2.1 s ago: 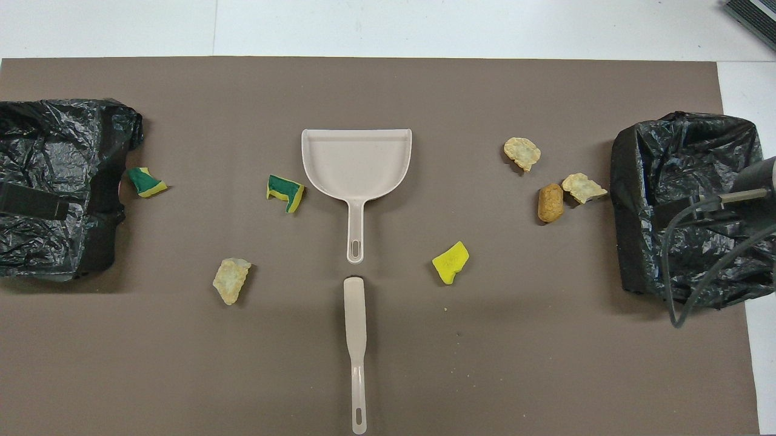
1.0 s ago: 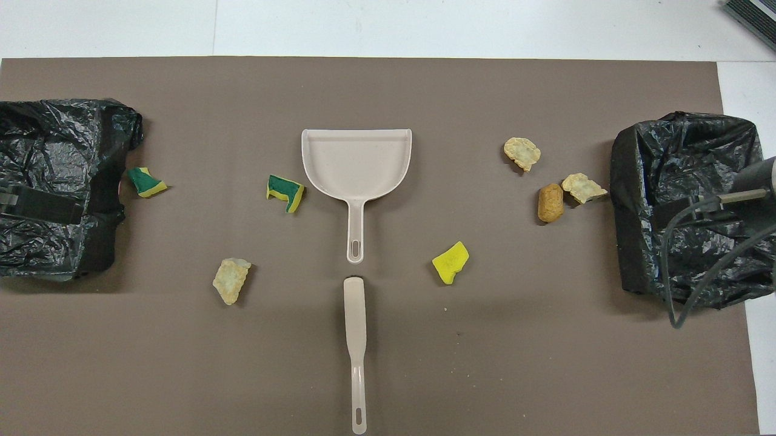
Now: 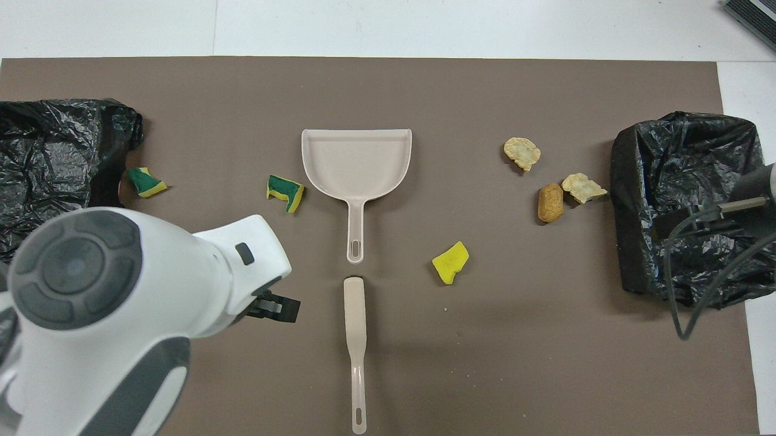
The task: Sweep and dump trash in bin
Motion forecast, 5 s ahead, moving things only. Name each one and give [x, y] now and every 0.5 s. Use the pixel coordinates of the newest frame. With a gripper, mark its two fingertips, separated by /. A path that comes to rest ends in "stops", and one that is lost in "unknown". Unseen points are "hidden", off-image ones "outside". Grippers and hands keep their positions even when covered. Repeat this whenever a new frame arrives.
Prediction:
beige hand brush: [355, 351] [355, 351] [355, 351] [355, 351] [357, 352] [318, 337] [241, 308] [169, 264] [139, 229] [164, 224] [201, 228]
robot's left gripper: [280, 305]/[219, 290] [341, 347]/[285, 335] [375, 382]/[325, 371] [380, 387]/[334, 380] [364, 385]/[345, 382] [343, 374]/[330, 373] [255, 343]/[241, 344] [176, 293]/[160, 296] [144, 256]/[129, 257] [139, 248]/[124, 247] [199, 254]/[185, 252]
robot's right gripper: [720, 224]/[656, 232] [710, 230]/[646, 239] [649, 229]/[587, 232] [552, 215]/[496, 206] [486, 212]/[435, 199] [452, 221]/[405, 209] [415, 234]/[370, 227] [391, 239]/[345, 237] [385, 236]/[340, 236] [372, 237]/[355, 237] [372, 236]/[356, 237]

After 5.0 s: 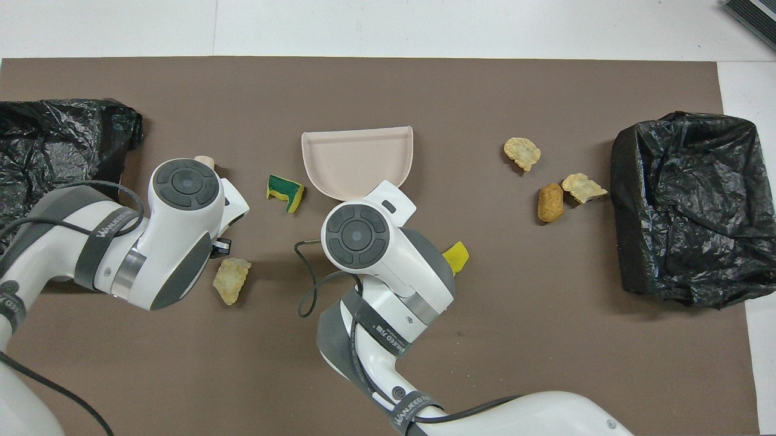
beige dustpan: [358, 173] [379, 171] [390, 207] [394, 236] [396, 239] [383, 234] [377, 234] stops
beige hand brush: [201, 228] [219, 225] [199, 278] [200, 303] [251, 294] [309, 290] [294, 256] [236, 205] [186, 183] [217, 195] [281, 238]
green and yellow sponge piece: hidden hidden [242, 188] [242, 188] [242, 188] [242, 188] [242, 188] [242, 188] [242, 188] [258, 197] [303, 269]
green and yellow sponge piece: [285, 193] [285, 193] [285, 193] [285, 193] [285, 193] [285, 193] [285, 193] [285, 193] [285, 193] [290, 195] [333, 214]
croissant chunk: [232, 280] [232, 280] [232, 280] [232, 280] hidden [326, 247] [351, 246] stops
robot's left gripper: [199, 254]/[185, 252] [223, 259]/[208, 258] [208, 314]/[193, 317] [217, 330]/[204, 338] [274, 312]/[262, 318] [325, 321]/[313, 324] [347, 300]/[333, 302] [240, 239]/[227, 238] [171, 212]/[158, 208] [206, 227]/[195, 221] [270, 271]/[260, 264]
robot's right gripper: [372, 236]/[356, 237] [421, 230]/[406, 236] [453, 246]/[440, 258] [466, 257]/[460, 273] [470, 232]/[468, 248] [454, 227]/[452, 243] [448, 227]/[447, 243] stops

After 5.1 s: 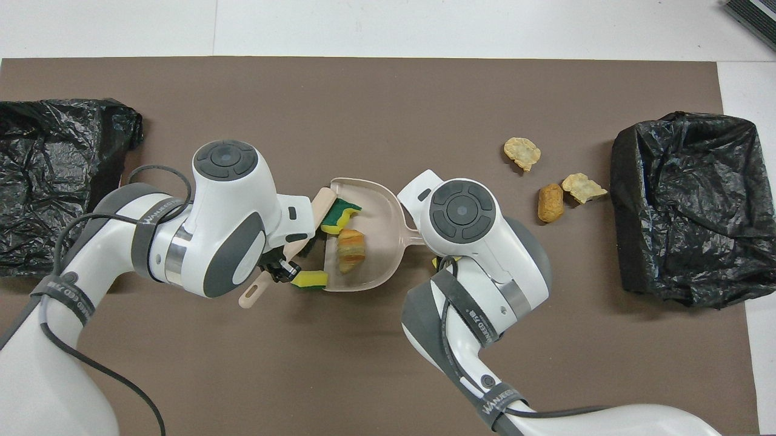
beige dustpan: [372, 235] [372, 235] [373, 236] [375, 241] [377, 246] [377, 246] [380, 244] [391, 237] [434, 219] [505, 199] [593, 189]
beige hand brush: [290, 245] [297, 253] [270, 288] [277, 329] [311, 317] [356, 298] [336, 331] [338, 371] [349, 403] [353, 412] [354, 411]
green and yellow sponge piece: [309, 280] [308, 289] [311, 289] [313, 289] hidden [368, 260] [367, 273] [375, 268] [415, 253] [482, 235] [568, 227]
green and yellow sponge piece: [339, 217] [354, 213] [350, 219] [352, 226] [356, 230] [367, 229] [369, 230] [380, 222] [423, 204] [493, 183] [579, 174]
croissant chunk: [350, 249] [355, 256] [356, 257] [360, 262] [369, 264] [390, 257] [391, 259] [403, 253] [444, 236] [514, 218] [599, 211]
robot's left gripper: [278, 275]/[267, 268] [292, 276]/[280, 271] [271, 323]/[256, 324] [301, 356]/[289, 363] [337, 339]/[326, 345] [378, 324]/[366, 329] [349, 361]/[335, 364] [346, 407]/[331, 409] outside outside outside
robot's right gripper: [444, 229]/[443, 245] [444, 229]/[443, 245] [444, 229]/[443, 245] [448, 226]/[449, 242] [449, 228]/[451, 244] [450, 228]/[452, 244] [453, 227]/[454, 243] [464, 221]/[465, 237] [513, 206]/[514, 223] [595, 177]/[596, 195] [695, 174]/[697, 192]

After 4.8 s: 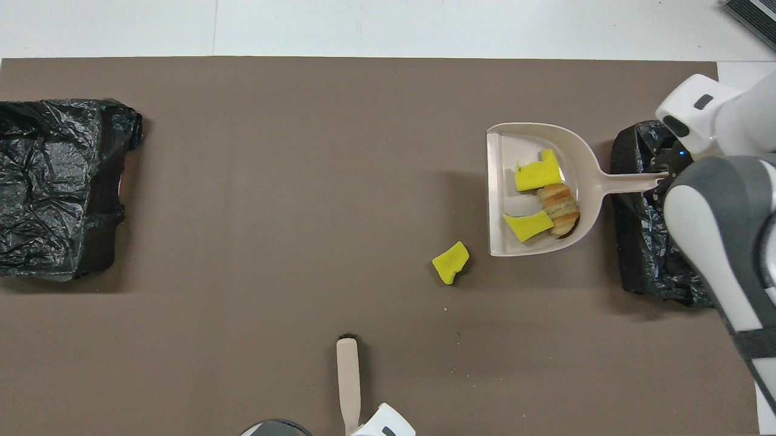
beige dustpan: [552, 188] [644, 191] [718, 185] [754, 209] [773, 220] [774, 195] [764, 176] [719, 160] [667, 155] [602, 142] [518, 143]
green and yellow sponge piece: [527, 225] [618, 229] [686, 223] [689, 250] [692, 272] stops
green and yellow sponge piece: [538, 172] [629, 176] [701, 170] [713, 192] [708, 202] [703, 191] [697, 184] hidden hidden [667, 197] hidden
croissant chunk: [559, 208] [650, 214] [722, 208] [721, 234] [676, 252] [674, 253] [675, 253] [675, 253] [675, 253] [675, 253] hidden
robot's left gripper: outside [369, 401]/[332, 405] [308, 303]/[253, 299] [220, 245]/[154, 234] [123, 223]/[49, 210] [93, 208]/[20, 197] stops
robot's right gripper: [650, 172]/[652, 190] [750, 178]/[751, 197] outside outside outside outside outside outside [773, 187]/[761, 204] [673, 200]/[656, 211] [559, 212]/[542, 217]

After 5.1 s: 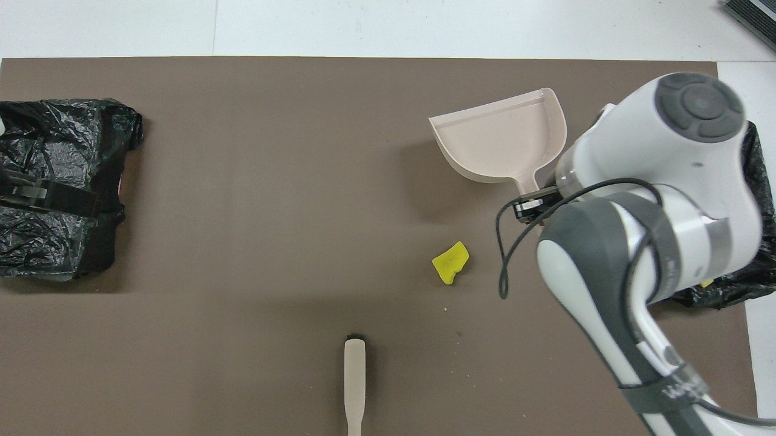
beige dustpan: [506, 143] [429, 154] [381, 175] stops
beige hand brush: [355, 409] [355, 409] [355, 409] [355, 409] [355, 409] [355, 409] [355, 409] [355, 409] [358, 411] [369, 403] [400, 361]
robot's right gripper: [543, 212]/[526, 216] [451, 224]/[434, 226] [388, 240]/[373, 240] [389, 236]/[360, 236] [405, 275]/[356, 273] [387, 349]/[337, 344] [376, 418]/[328, 415] outside outside outside [396, 401]/[382, 399]

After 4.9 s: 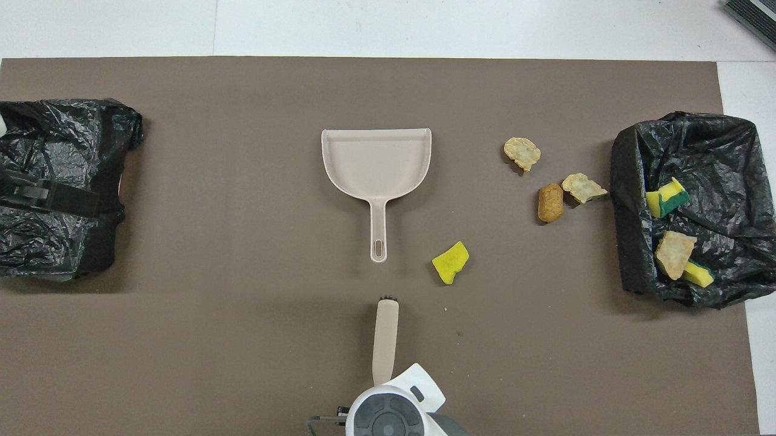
beige dustpan: [377, 173] [377, 173] [377, 173] [377, 173] [377, 173] [377, 173] [375, 172] [371, 180] [365, 201] [360, 223] [356, 242]
beige hand brush: [382, 377] [442, 323] [507, 272] [579, 239] [611, 229] [598, 231] [553, 235] [516, 238] [522, 229] [550, 210] [549, 205]
brown nugget: [550, 202] [550, 202] [550, 202] [550, 202] [550, 202] [550, 202] [519, 208] [484, 215] [471, 220] [468, 224] [467, 228]
pale jagged food scrap: [583, 188] [583, 188] [583, 188] [583, 188] [582, 188] [574, 186] [532, 188] [492, 192] [480, 196] [479, 198] [477, 203]
pale rounded food scrap: [521, 153] [521, 153] [521, 153] [521, 153] [521, 153] [521, 153] [519, 152] [518, 151] [518, 151] [518, 151] [501, 160]
robot's left gripper: [93, 208]/[20, 197] [164, 218]/[97, 201] [306, 225]/[250, 214] [383, 223]/[335, 216] [397, 227]/[352, 222] [398, 232]/[359, 227] [379, 222]/[364, 220] [340, 231]/[327, 222] [313, 227]/[306, 213] [295, 233]/[293, 217] [289, 257]/[287, 241]
robot's right gripper: [386, 418]/[373, 417] [433, 355]/[419, 353] [511, 308]/[497, 306] [585, 270]/[571, 270] [640, 257]/[625, 258] [621, 258]/[608, 260] [563, 261]/[551, 263] [518, 268]/[506, 270] [550, 255]/[536, 256] [603, 218]/[589, 222] [559, 227]/[547, 231]

